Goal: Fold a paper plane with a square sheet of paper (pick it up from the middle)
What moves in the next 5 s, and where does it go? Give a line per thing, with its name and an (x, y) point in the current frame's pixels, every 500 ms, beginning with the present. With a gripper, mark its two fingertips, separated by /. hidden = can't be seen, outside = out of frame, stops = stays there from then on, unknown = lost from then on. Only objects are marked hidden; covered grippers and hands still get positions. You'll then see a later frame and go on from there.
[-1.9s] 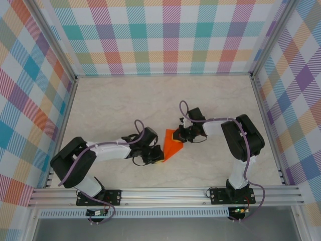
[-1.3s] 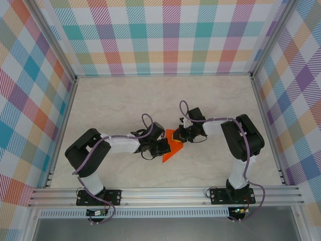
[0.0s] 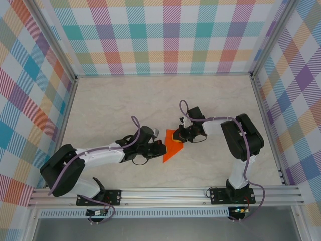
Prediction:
robot's left gripper: (166, 151)/(166, 151) (166, 156)/(166, 156) (165, 157)/(165, 157) (165, 157)/(165, 157) (165, 157)/(165, 157) (165, 157)/(165, 157) (165, 157)/(165, 157) (165, 157)/(165, 157) (164, 155)/(167, 155) (151, 137)/(165, 132) (147, 139)/(162, 133)
robot's right gripper: (172, 140)/(172, 140) (172, 140)/(172, 140) (173, 135)/(173, 135) (168, 149)/(168, 149) (168, 152)/(168, 152) (167, 149)/(167, 149) (169, 146)/(169, 146) (177, 133)/(177, 133) (183, 120)/(185, 121) (175, 133)/(180, 137) (170, 138)/(174, 140)

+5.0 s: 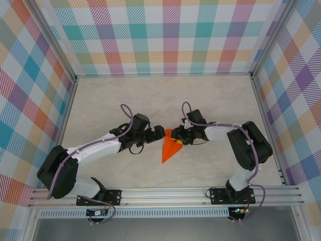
orange paper: (172, 143) (172, 143) (171, 142) (170, 142) (169, 123) (167, 109) (165, 109) (163, 112) (140, 118) (140, 126) (144, 128)
robot's left gripper: (147, 139)/(162, 133) (145, 141)/(160, 134) (145, 141)/(160, 135) (144, 142)/(158, 135) (144, 140)/(156, 131) (155, 129)/(160, 117) (159, 119)/(161, 113) (159, 117)/(159, 117) (137, 116)/(138, 116) (137, 125)/(138, 126) (149, 126)/(162, 124)
robot's right gripper: (170, 138)/(174, 140) (171, 138)/(176, 141) (168, 138)/(172, 141) (165, 140)/(167, 141) (167, 131)/(167, 131) (164, 108)/(164, 108) (162, 108)/(162, 109) (164, 110)/(166, 115) (177, 112)/(190, 118) (183, 120)/(197, 127) (182, 127)/(195, 132)

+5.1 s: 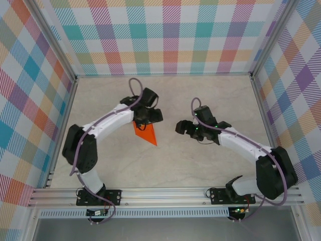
orange paper: (145, 128) (145, 128) (152, 131) (160, 134) (162, 135) stops
robot's left gripper: (144, 123)/(158, 119) (117, 132)/(132, 122) (113, 136)/(127, 125) (118, 135)/(132, 124) (129, 138)/(141, 127) (141, 141)/(152, 131) (151, 143)/(159, 136) (155, 143)/(159, 139) (155, 143)/(159, 139) (156, 142)/(159, 139) (159, 138)/(162, 136)
robot's right gripper: (177, 129)/(189, 133) (144, 136)/(154, 136) (141, 138)/(151, 137) (161, 145)/(170, 144) (160, 138)/(168, 138) (162, 136)/(169, 138) (165, 135)/(171, 138) stops

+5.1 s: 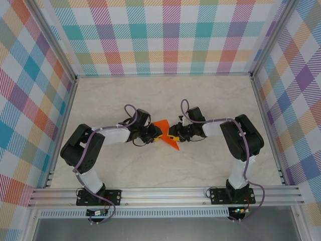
robot's left gripper: (160, 137)/(162, 135) (162, 135)/(162, 135) (162, 136)/(163, 135) (162, 137)/(162, 136) (161, 137)/(162, 136) (147, 130)/(153, 124) (143, 138)/(149, 132) (150, 137)/(154, 132) stops
robot's right gripper: (167, 135)/(171, 137) (169, 132)/(178, 133) (164, 146)/(171, 138) (163, 142)/(168, 136) (164, 140)/(167, 136) (164, 142)/(165, 142) (161, 140)/(161, 140) stops

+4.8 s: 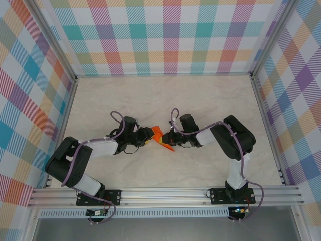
robot's left gripper: (152, 138)/(155, 134) (153, 137)/(156, 134) (156, 137)/(158, 135) (156, 136)/(159, 133) (159, 136)/(161, 134) stops
robot's right gripper: (160, 141)/(160, 141) (160, 142)/(160, 142) (159, 141)/(160, 142) (161, 141)/(161, 142) (163, 140)/(163, 140) (163, 140)/(163, 140) (164, 141)/(165, 142) (168, 141)/(171, 142) (164, 143)/(170, 142) (165, 147)/(170, 143) (166, 145)/(167, 145)

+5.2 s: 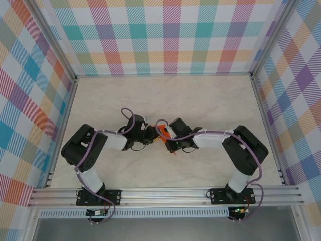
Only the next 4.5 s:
robot's left gripper: (161, 136)/(162, 134) (160, 135)/(162, 133) (165, 139)/(166, 137) stops
robot's right gripper: (167, 146)/(168, 145) (171, 144)/(171, 144) (169, 145)/(169, 145) (169, 145)/(169, 145) (168, 145)/(170, 146) (169, 147)/(172, 147) (170, 147)/(172, 147) (172, 149)/(172, 150) stops

